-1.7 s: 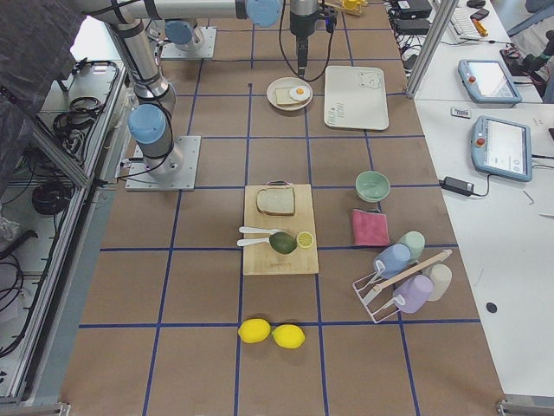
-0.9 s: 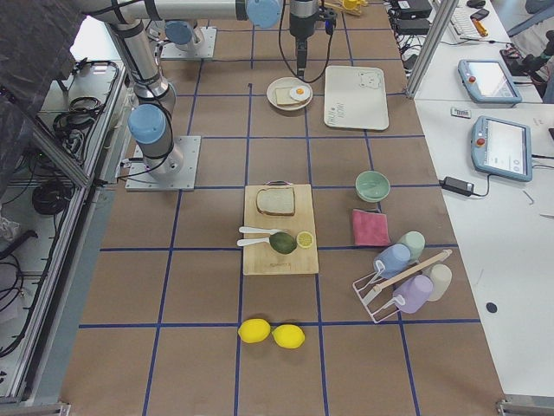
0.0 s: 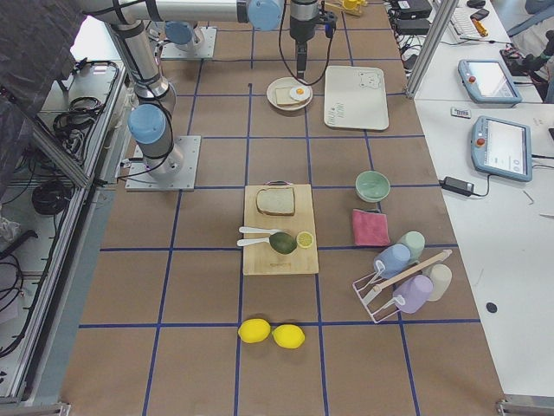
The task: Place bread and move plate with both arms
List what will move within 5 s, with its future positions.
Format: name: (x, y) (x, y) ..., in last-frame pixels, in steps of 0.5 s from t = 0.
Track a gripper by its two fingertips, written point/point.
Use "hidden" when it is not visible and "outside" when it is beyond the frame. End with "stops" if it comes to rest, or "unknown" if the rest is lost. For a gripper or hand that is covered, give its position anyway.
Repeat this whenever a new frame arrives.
robot's right gripper: (300, 61)/(300, 78) (300, 62)/(300, 79) (300, 63)/(300, 80) (297, 77)/(297, 93) (296, 133)/(295, 149) (290, 168)/(289, 182) (281, 183)/(281, 190) (279, 184)/(278, 191) (276, 187)/(275, 193) stops

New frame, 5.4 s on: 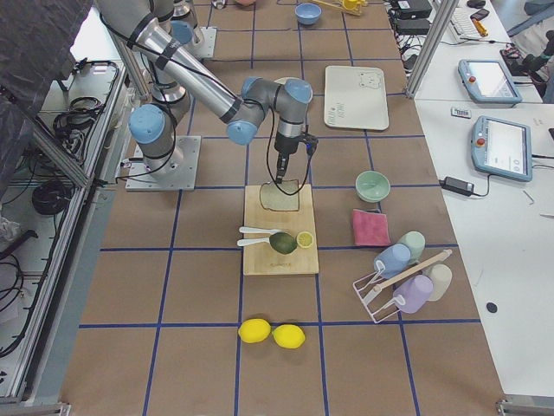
loose bread slice: (280, 196) (289, 167) (288, 134) (280, 101) (285, 96) (289, 92) (293, 89) stops
robot's left gripper: outside outside outside outside outside outside outside outside outside/(297, 2) (295, 1)/(297, 11) (303, 25)/(305, 35)
robot's right gripper: (279, 184)/(279, 184) (285, 160)/(285, 160) (289, 113)/(289, 113) (279, 87)/(279, 87) (284, 80)/(283, 81) (291, 77)/(291, 77) (293, 77)/(293, 77) (296, 71)/(295, 80) (303, 60)/(303, 76) (299, 48)/(301, 64) (293, 47)/(296, 63)

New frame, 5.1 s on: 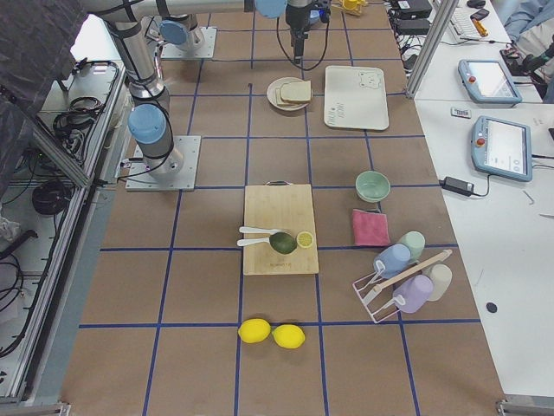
loose bread slice: (296, 91) (296, 91) (296, 91) (296, 91) (301, 89) (313, 78) (329, 75) (348, 81) (364, 86) stops
round cream plate: (289, 94) (289, 94) (289, 94) (289, 94) (295, 91) (306, 80) (321, 77) (341, 83) (358, 89) stops
bread slice with egg topping: (288, 96) (288, 96) (288, 96) (288, 96) (293, 94) (304, 83) (319, 80) (338, 86) (354, 92) (354, 94) (354, 96)
robot's left gripper: (303, 30)/(305, 40) (300, 53)/(301, 63) (295, 68)/(295, 77) (292, 75)/(293, 82) (296, 78)/(296, 78) (303, 68)/(303, 68) (321, 55)/(321, 55) (346, 63)/(346, 63) (354, 72)/(354, 73) (350, 59)/(354, 64) (340, 22)/(345, 30)
robot's right gripper: (295, 48)/(297, 64) (303, 55)/(305, 72) (310, 58)/(311, 75) stops

